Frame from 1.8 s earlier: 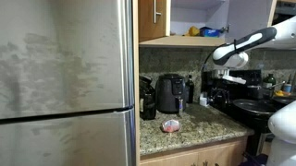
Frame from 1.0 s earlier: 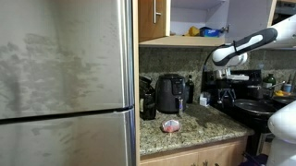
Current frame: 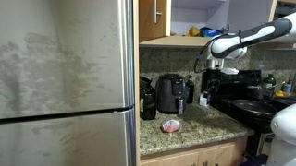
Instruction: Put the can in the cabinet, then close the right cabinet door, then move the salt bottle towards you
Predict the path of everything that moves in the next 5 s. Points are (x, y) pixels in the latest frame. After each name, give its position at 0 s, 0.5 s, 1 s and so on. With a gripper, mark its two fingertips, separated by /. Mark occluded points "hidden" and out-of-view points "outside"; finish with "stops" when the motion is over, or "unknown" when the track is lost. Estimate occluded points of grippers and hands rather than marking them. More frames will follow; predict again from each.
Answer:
gripper: (213, 95)/(206, 97) (209, 88)/(203, 90) (194, 104)/(187, 107) (192, 104)/(186, 107) (184, 112)/(180, 118) (183, 112)/(181, 118) (179, 113)/(178, 118) (181, 116)/(180, 121) (179, 112)/(178, 117) (175, 106)/(174, 112) (178, 115)/(177, 120)

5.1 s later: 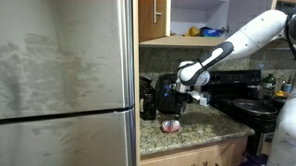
crushed pink and silver can: (171, 126) (171, 126) (171, 126) (171, 126) (171, 126) (171, 126) (173, 122) (174, 107) (174, 91) (169, 83) (165, 75)
gripper: (178, 115)/(177, 120) (172, 104)/(170, 110) (172, 104)/(169, 110) (172, 104)/(169, 110) (175, 119)/(172, 125) (175, 123)/(173, 127) (173, 125)/(173, 127) (172, 104)/(171, 106) (174, 91)/(173, 93) (167, 85)/(165, 86) (163, 75)/(161, 75)

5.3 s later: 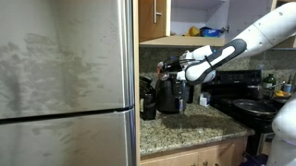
crushed pink and silver can: (162, 71) (164, 65) (177, 52) (175, 55) (173, 58) (171, 61) (175, 52) (180, 27) (186, 18) (193, 20) (199, 23)
gripper: (163, 71)/(161, 71) (164, 64)/(162, 63) (177, 52)/(174, 51) (177, 52)/(175, 51) (164, 78)/(162, 77) (172, 61)/(170, 59) (174, 55)/(172, 53) (187, 17)/(186, 14) (189, 16)/(188, 13) (199, 11)/(198, 8) (200, 23)/(199, 20)

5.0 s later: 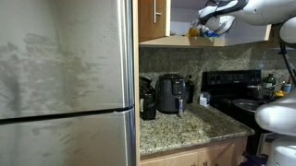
crushed pink and silver can: (199, 23) (190, 29) (192, 31) stops
gripper: (200, 23)/(199, 20) (190, 31)/(189, 29) (194, 33)/(193, 31) (192, 34)/(192, 32) (199, 31)/(198, 25) (227, 19)/(219, 9) (251, 11)/outside (256, 2)/outside outside outside outside

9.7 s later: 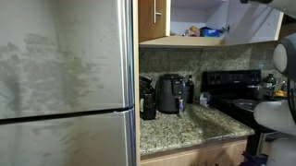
wooden cabinet door with white inner face: (254, 20) (254, 20) (252, 20) (252, 20) (252, 20) (252, 20) (254, 20) (260, 20) (262, 20) (260, 20) (257, 20)

